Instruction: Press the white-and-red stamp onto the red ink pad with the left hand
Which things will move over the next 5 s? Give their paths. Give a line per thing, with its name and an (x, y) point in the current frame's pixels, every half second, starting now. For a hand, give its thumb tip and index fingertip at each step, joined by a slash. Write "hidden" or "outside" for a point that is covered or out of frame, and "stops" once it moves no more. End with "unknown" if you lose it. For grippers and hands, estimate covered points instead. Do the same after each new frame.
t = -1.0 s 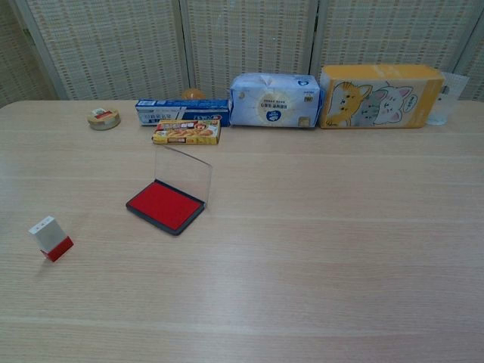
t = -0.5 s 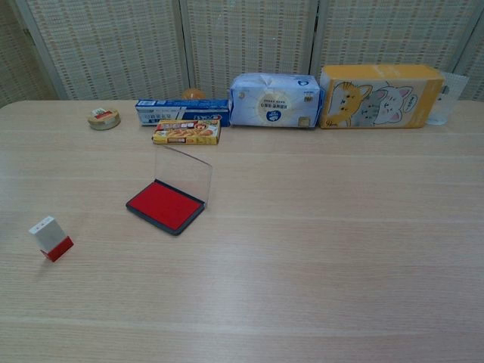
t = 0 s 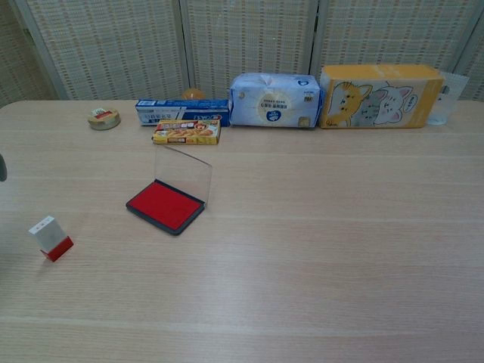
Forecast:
white-and-red stamp: (51, 239) (51, 239) (51, 239) (51, 239) (50, 240) (48, 240) (52, 232) (83, 198) (115, 192) (136, 189) (149, 192)
left robot hand: (0, 223)/(3, 180) (18, 248)/(60, 210) (42, 242)/(72, 216) (35, 241)/(62, 217) (34, 243)/(57, 221) (35, 244)/(55, 222) (38, 236)/(57, 215) (72, 201)/(86, 180) (107, 193)/(119, 175) (131, 189)/(140, 173) (145, 193)/(154, 177)

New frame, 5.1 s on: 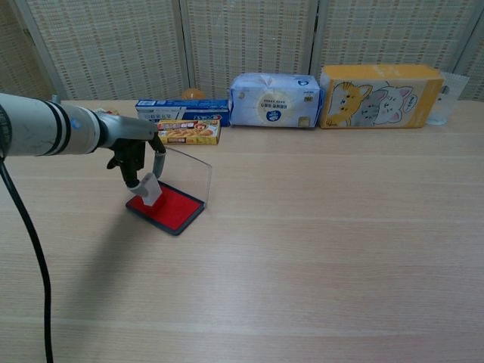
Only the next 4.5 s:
white-and-red stamp: (150, 193) (152, 197) (142, 192) (122, 191) (99, 202) (90, 219) (93, 232) stops
left robot hand: (147, 194)/(156, 178) (150, 199)/(160, 183) (141, 194)/(151, 177) (118, 194)/(130, 176) (93, 205)/(107, 185) (84, 223)/(97, 203) (86, 237)/(100, 215) (81, 240)/(102, 207) (60, 225)/(104, 165) outside

